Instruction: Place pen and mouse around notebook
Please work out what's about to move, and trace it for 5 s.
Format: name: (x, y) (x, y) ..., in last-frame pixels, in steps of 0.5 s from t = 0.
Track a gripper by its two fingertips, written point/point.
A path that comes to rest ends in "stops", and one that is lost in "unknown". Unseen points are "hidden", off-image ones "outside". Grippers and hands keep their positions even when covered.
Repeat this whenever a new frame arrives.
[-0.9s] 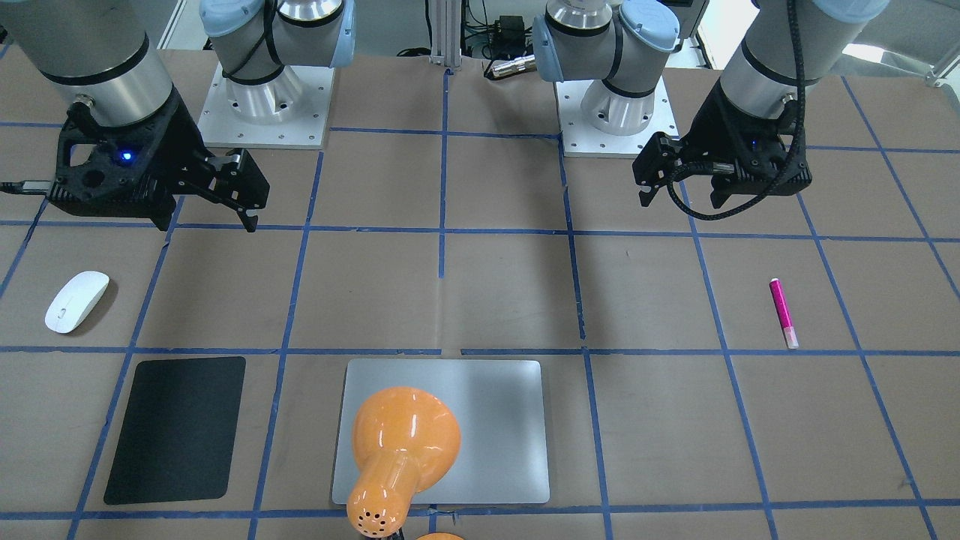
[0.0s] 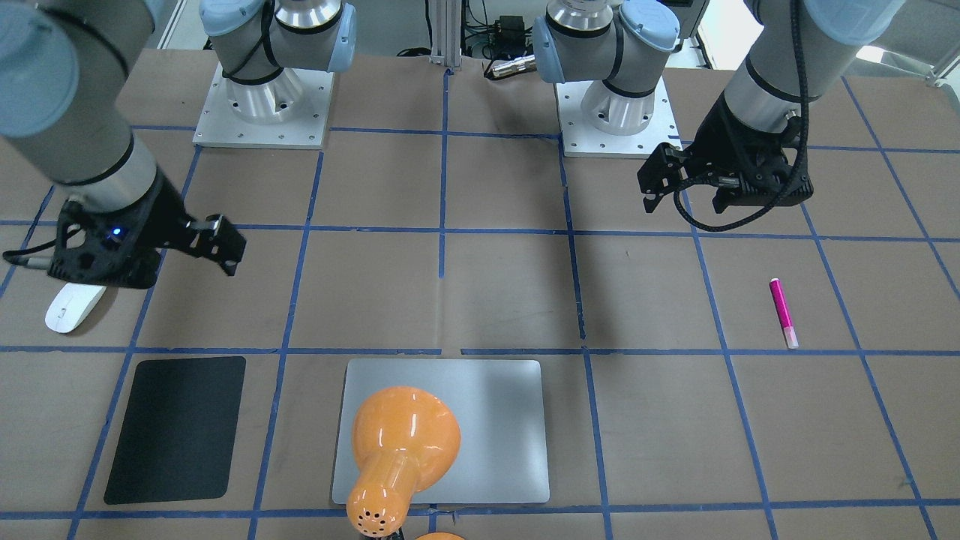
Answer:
white computer mouse: (77, 301) (77, 301) (77, 301) (77, 301) (77, 301) (75, 300) (71, 300) (53, 320) (124, 400) (158, 429) (175, 433)
pink pen: (783, 312) (783, 312) (783, 312) (783, 312) (783, 312) (784, 312) (785, 312) (795, 312) (794, 314) (728, 316) (631, 318)
robot's left gripper: (712, 211)/(650, 211) (755, 248)/(702, 255) (801, 278)/(751, 281) (809, 295)/(763, 297) (812, 313)/(767, 314) (807, 317)/(768, 318) (790, 317)/(775, 318) (798, 318)/(789, 318) (809, 320)/(800, 322) (747, 323)/(739, 328) (642, 321)/(636, 328)
robot's right gripper: (230, 268)/(161, 263) (137, 324)/(78, 317) (88, 315)/(36, 300) (91, 310)/(39, 295) (94, 305)/(41, 292) (97, 304)/(47, 292) (92, 297)/(58, 289) (78, 319)/(37, 313) (153, 398)/(112, 401) (191, 423)/(150, 427) (204, 421)/(145, 426)

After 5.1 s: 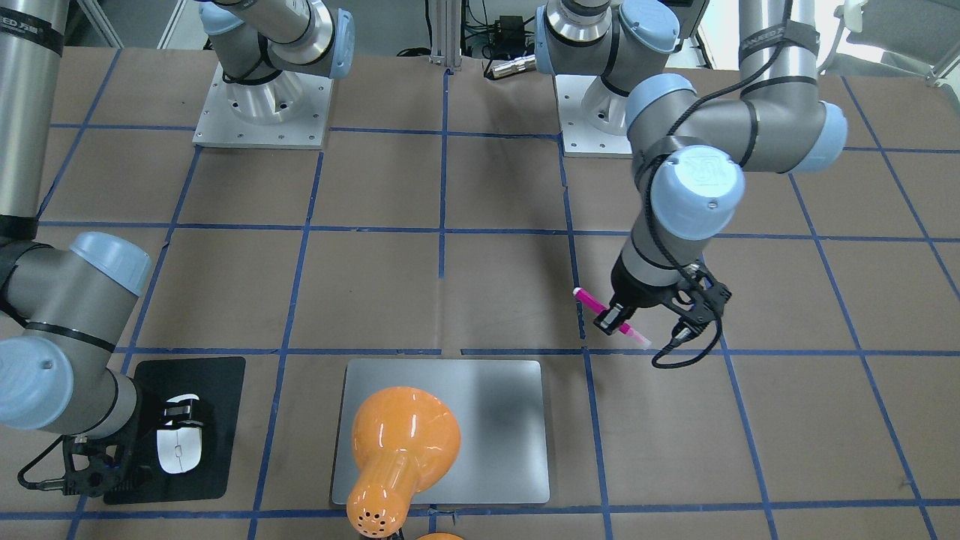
pink pen: (612, 318) (541, 308) (477, 300) (460, 303) (444, 306) stops
robot's left gripper: (622, 319)/(615, 326) (539, 304)/(536, 312) (482, 298)/(480, 306) (460, 299)/(459, 307) (452, 302)/(450, 310) (447, 301)/(446, 310) (465, 289)/(449, 325) (554, 306)/(517, 344) (663, 286)/(607, 311) (693, 249)/(628, 261) (693, 231)/(625, 231)
robot's right gripper: (203, 420)/(141, 425) (179, 407)/(110, 413) (229, 357)/(154, 364) (250, 252)/(174, 254) (269, 235)/(191, 238) (277, 236)/(199, 241) (266, 239)/(188, 242) stops

